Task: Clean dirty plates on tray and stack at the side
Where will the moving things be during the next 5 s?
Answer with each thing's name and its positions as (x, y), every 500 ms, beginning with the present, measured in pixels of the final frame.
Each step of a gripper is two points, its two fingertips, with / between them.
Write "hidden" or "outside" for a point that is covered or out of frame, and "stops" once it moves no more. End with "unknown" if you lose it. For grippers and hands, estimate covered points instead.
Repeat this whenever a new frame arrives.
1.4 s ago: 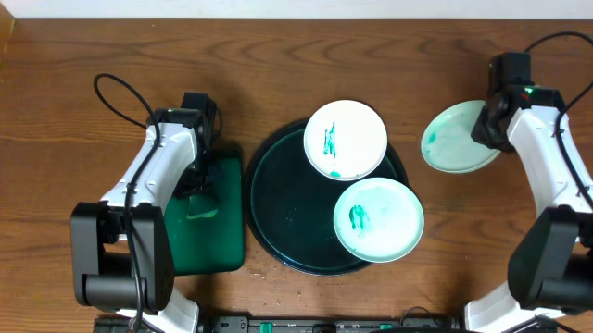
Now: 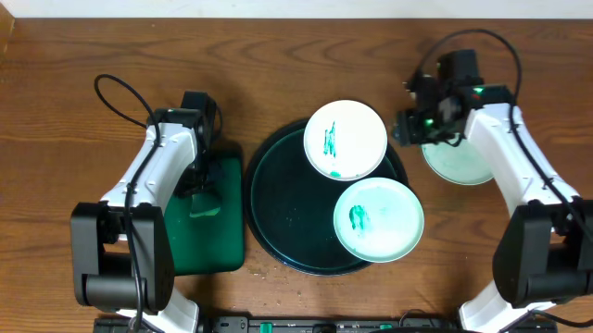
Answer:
white plate: (346, 140) (339, 145) (332, 150) (323, 158) (313, 166) stops
green sponge: (204, 202) (204, 202) (204, 202) (204, 202) (204, 202) (204, 202) (206, 201) (212, 203) (213, 204) (209, 193) (244, 180)
robot's left gripper: (193, 190)/(195, 189) (193, 190)/(195, 189) (193, 190)/(195, 189) (193, 190)/(195, 189) (193, 190)/(195, 189) (193, 190)/(195, 189) (199, 188)/(201, 187) (202, 193)/(205, 192) (207, 197)/(209, 196) (198, 176)/(200, 175) (218, 157)/(221, 156)
robot's right gripper: (389, 134)/(410, 131) (373, 139)/(389, 136) (377, 139)/(377, 139) (360, 155)/(360, 155) (346, 151)/(358, 150) (347, 155)/(347, 155) stops

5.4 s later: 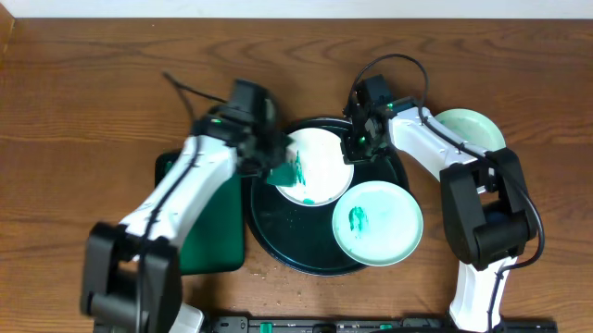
mint plate with green smear: (377, 224) (377, 224) (377, 224) (377, 224) (372, 227) (367, 230) (368, 229) (370, 227) (374, 226) (379, 226) (384, 226)
green sponge: (282, 173) (316, 182) (296, 184) (286, 182) (300, 178) (313, 174) (321, 173) (300, 170) (292, 172) (304, 182) (310, 188)
robot's left gripper: (281, 157)/(283, 157) (311, 169)/(313, 168) (285, 175)/(287, 174) (273, 173)/(275, 173) (286, 156)/(288, 156) (319, 165)/(321, 164) (313, 158)/(315, 158) (289, 152)/(291, 151) (271, 165)/(273, 164) (295, 170)/(297, 170) (323, 178)/(325, 178)

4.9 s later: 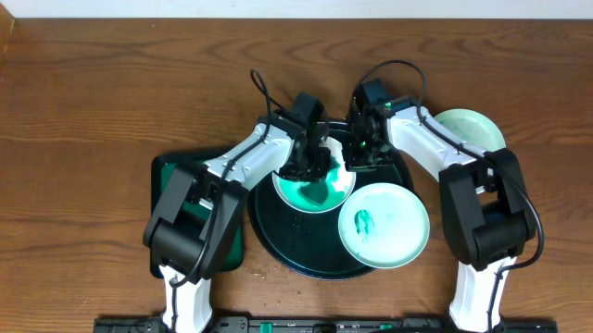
white plate: (313, 173) (313, 173) (313, 173) (313, 173) (313, 173) (313, 175) (313, 175) (323, 155) (336, 143) (356, 144) (358, 140)
green sponge: (314, 190) (293, 182) (260, 181) (210, 197) (207, 210) stops
robot's left gripper: (321, 178)/(323, 178) (312, 177)/(314, 177) (252, 167)/(254, 166) (195, 185)/(197, 184) (197, 198)/(201, 196) (185, 201)/(212, 190) (170, 183)/(205, 166) stops
robot's right gripper: (351, 168)/(351, 168) (351, 168)/(351, 168) (351, 168)/(351, 168) (351, 167)/(351, 167) (350, 167)/(350, 167) (350, 166)/(350, 166) (351, 162)/(351, 162) (359, 139)/(359, 139) (366, 123)/(366, 123) (361, 116)/(361, 116) (358, 116)/(358, 116)

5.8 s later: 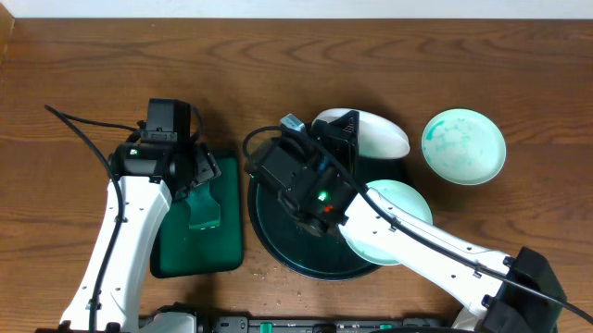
white plate: (360, 134) (358, 132) (355, 130) (365, 128) (393, 127) (441, 130) (469, 132) (468, 144) stops
robot's left gripper: (170, 184)/(205, 166) (170, 184)/(205, 166) (170, 183)/(205, 166) (170, 183)/(205, 166) (170, 183)/(205, 166) (170, 183)/(205, 166) (170, 183)/(205, 166) (170, 183)/(205, 166) (170, 183)/(205, 166) (170, 186)/(205, 169) (174, 195)/(208, 179)
robot's right gripper: (355, 114)/(355, 114) (359, 111)/(359, 111) (353, 111)/(353, 111) (372, 109)/(372, 109) (429, 112)/(429, 112) (500, 134)/(500, 134) (514, 142)/(514, 142) (508, 155)/(508, 155) (491, 147)/(519, 164) (430, 150)/(462, 159) (404, 190)/(430, 194)

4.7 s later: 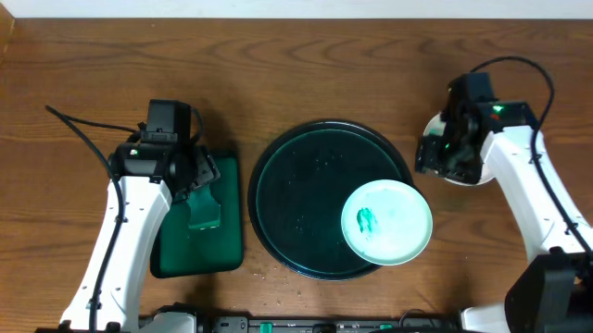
mint plate with green smear: (386, 222) (386, 222) (386, 222) (386, 222) (389, 230) (393, 240) (396, 246) (397, 247) (397, 247) (384, 237) (374, 224)
robot's left gripper: (170, 187)/(205, 170) (177, 197)/(210, 182) stops
robot's right gripper: (416, 171)/(447, 178) (410, 205)/(434, 209) (414, 235)/(441, 242) (411, 233)/(439, 241) (417, 239)/(426, 243) (417, 233)/(426, 238) (399, 204)/(412, 208) (378, 222)/(382, 222) (368, 224)/(368, 224) (351, 209)/(351, 209) (340, 177)/(346, 177)

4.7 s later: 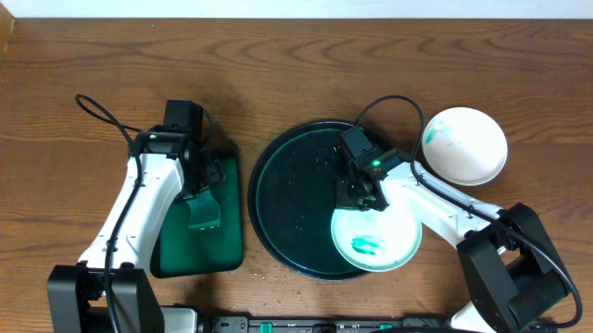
mint plate with green smear: (376, 230) (372, 220) (372, 218) (372, 218) (372, 218) (372, 218) (372, 218) (372, 218) (372, 218) (369, 219) (360, 211)
robot's right gripper: (348, 199)/(348, 199) (340, 174)/(351, 174) (373, 158)/(384, 154) (375, 182)/(385, 177) (379, 187)/(387, 184) (379, 189)/(387, 186) (371, 189)/(383, 183) (376, 175)/(391, 167) (382, 186)/(398, 178) (386, 193)/(391, 191) (384, 195)/(384, 195)

